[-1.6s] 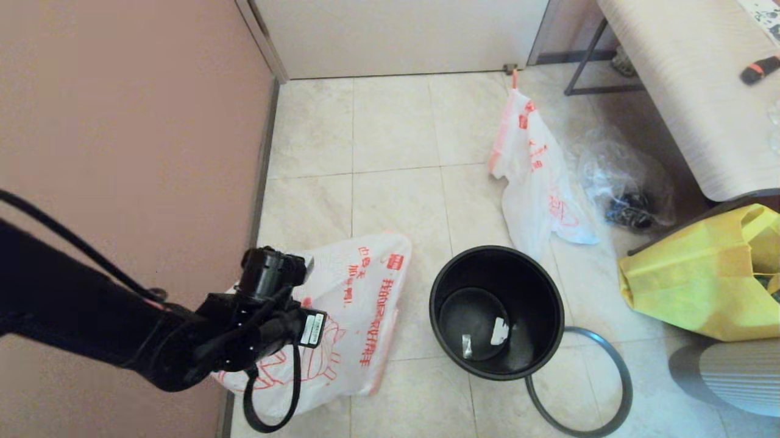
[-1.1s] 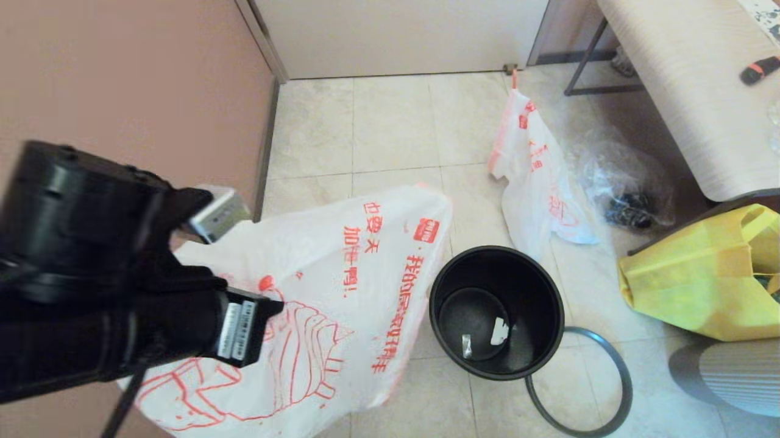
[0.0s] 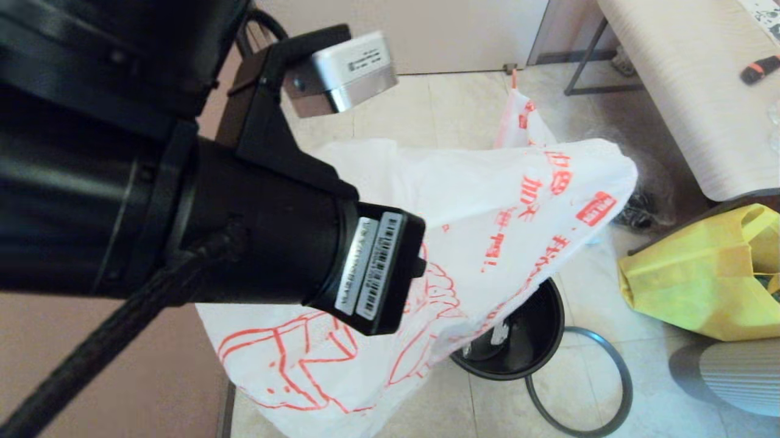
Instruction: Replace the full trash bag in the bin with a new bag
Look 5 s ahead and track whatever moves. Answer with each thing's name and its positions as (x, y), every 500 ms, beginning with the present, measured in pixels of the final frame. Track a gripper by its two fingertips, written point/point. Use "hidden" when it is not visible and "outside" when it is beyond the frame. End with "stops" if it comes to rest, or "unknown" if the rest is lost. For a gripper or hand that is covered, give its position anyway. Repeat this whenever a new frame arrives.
white trash bag with red print: (392, 259) (494, 295) (579, 326) (558, 315) (541, 311) (518, 316) (509, 315) (520, 316) stops
robot's left gripper: (421, 265)/(423, 265) (491, 319)/(494, 320) (550, 296)/(551, 297) (503, 283)/(504, 283) (494, 301)/(495, 301) (472, 302)/(472, 303) (458, 291)/(458, 292) (480, 277)/(500, 296) (486, 285)/(523, 313) (485, 297)/(488, 299) (417, 251)/(418, 251)

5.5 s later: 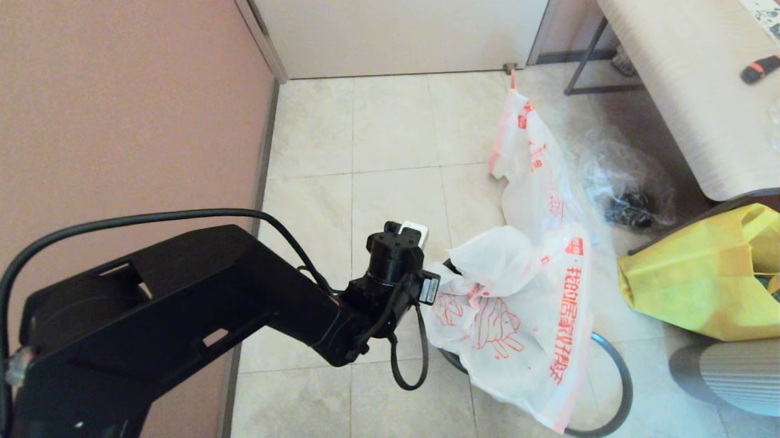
robot's left gripper: (419, 265)/(420, 265) (450, 289)/(451, 289) (471, 290)/(472, 290) (471, 296)/(472, 296) (461, 294)/(462, 294) (529, 319)/(529, 320) (563, 340)/(569, 345) (537, 308)/(570, 335) (533, 315)/(574, 350) (540, 320)/(561, 338) (548, 324)/(549, 325)

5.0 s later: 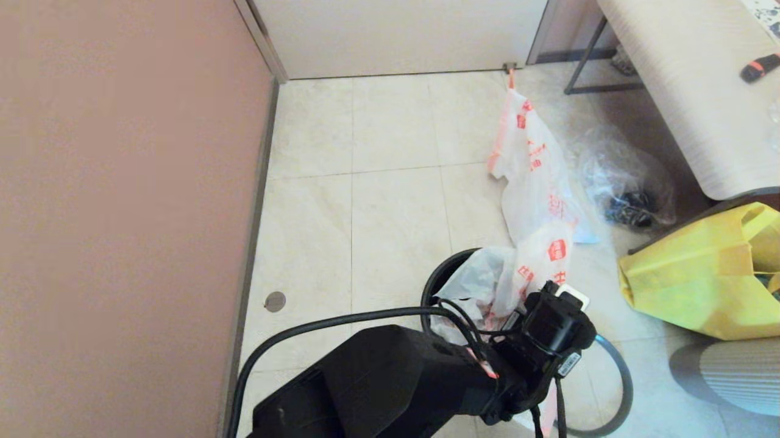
white trash bag with red print: (508, 321) (508, 319) (505, 321) (496, 322) (483, 321) (464, 314) (471, 317) (473, 321) stops
robot's left gripper: (548, 324)/(549, 325) (529, 321)/(530, 322) (495, 309)/(496, 309) (446, 298)/(447, 298) (401, 315)/(402, 316) (390, 318)/(391, 319) (398, 325)/(399, 325) (398, 325)/(399, 325) (374, 318)/(400, 328) (367, 313)/(415, 332) (413, 330)/(437, 338)
robot's right gripper: outside outside outside outside outside outside outside (735, 359)/(736, 359) (668, 337)/(670, 337) (659, 331)/(660, 331) (658, 328)/(659, 328)

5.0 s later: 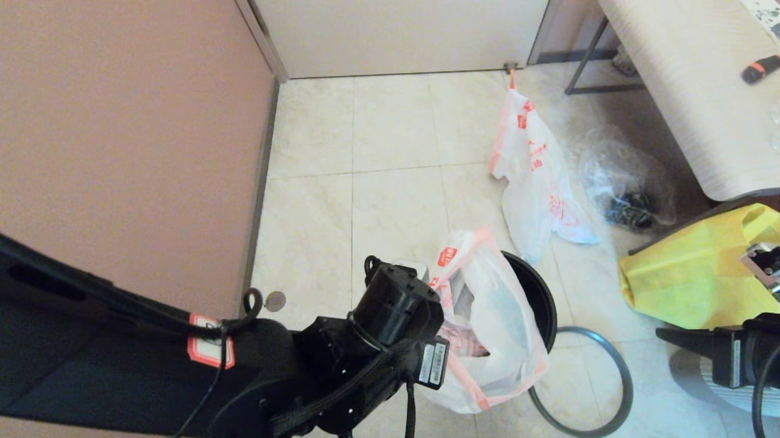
robot's left gripper: (413, 330)/(437, 338) (434, 328)/(451, 332) (417, 345)/(463, 354) (413, 345)/(450, 352) (423, 351)/(424, 351) (425, 347)/(425, 348) (432, 350)/(433, 350) (431, 346)/(432, 346) (422, 341)/(423, 341) (414, 333)/(416, 333) (405, 321)/(406, 321)
robot's right gripper: (658, 328)/(659, 328) (638, 336)/(639, 336) (607, 331)/(608, 331) (600, 334)/(601, 334) (584, 346)/(584, 347) (547, 365)/(554, 368) (528, 380)/(562, 395) (509, 359)/(552, 379) (508, 356)/(554, 378) (508, 353)/(543, 367) (529, 357)/(530, 357)

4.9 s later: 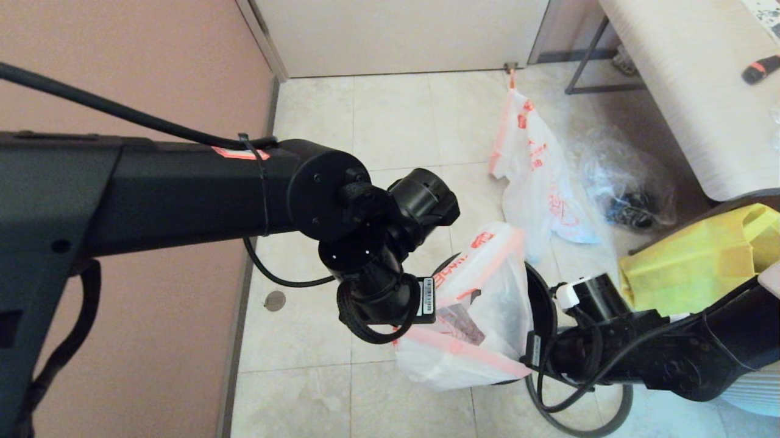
white trash bag with red print: (464, 313) (477, 316) (490, 319) (492, 324) (488, 326) (483, 311) (474, 309) (477, 314) stops
black trash bin: (490, 315) (490, 315) (490, 315) (489, 315) (486, 311) (474, 302) (466, 299) (469, 301) stops
robot's left gripper: (403, 323)/(404, 323) (439, 299)/(440, 299) (412, 364)/(413, 364) (409, 378)/(410, 378) (399, 344)/(400, 344) (404, 317)/(404, 317) (387, 317)/(403, 316) (362, 351)/(403, 354) (359, 376)/(392, 379) (421, 399)/(423, 399) (428, 356)/(464, 357)
robot's right gripper: (525, 360)/(526, 360) (567, 327)/(568, 327) (576, 350)/(577, 350) (556, 373)/(557, 373) (548, 339)/(548, 339) (539, 315)/(540, 315) (526, 313)/(542, 318) (530, 362)/(570, 365) (541, 367)/(573, 365) (579, 353)/(580, 353) (578, 340)/(579, 341)

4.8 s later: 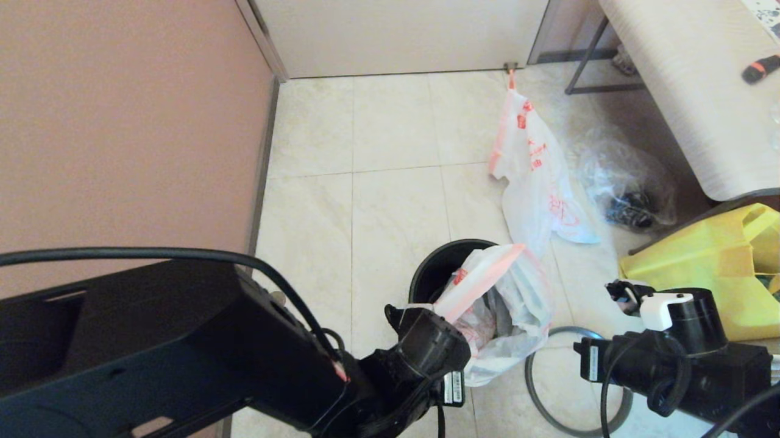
white trash bag with red print: (481, 318) (483, 317) (484, 316) (482, 317) (472, 321) (463, 325) (433, 314) (414, 304) (395, 293) (412, 296) (424, 297)
black trash bin: (474, 304) (475, 304) (475, 304) (472, 305) (464, 309) (455, 313) (431, 304) (414, 295) (397, 287) (412, 290) (421, 293)
robot's left gripper: (429, 370)/(455, 372) (424, 354)/(467, 355) (418, 338)/(466, 335) (421, 337)/(454, 334) (432, 340)/(437, 339) (401, 323)/(406, 322) (364, 303)/(368, 302) (342, 302)/(346, 300) (342, 303)/(346, 301) (369, 307)/(373, 306) (367, 308)/(371, 306)
robot's right gripper: (578, 344)/(579, 345) (578, 335)/(579, 335) (578, 327)/(579, 327) (580, 326)/(581, 326) (581, 323)/(582, 324) (580, 316)/(581, 316) (529, 311)/(530, 311) (475, 329)/(476, 329) (453, 329)/(454, 328) (464, 328)/(464, 328) (490, 308)/(491, 308)

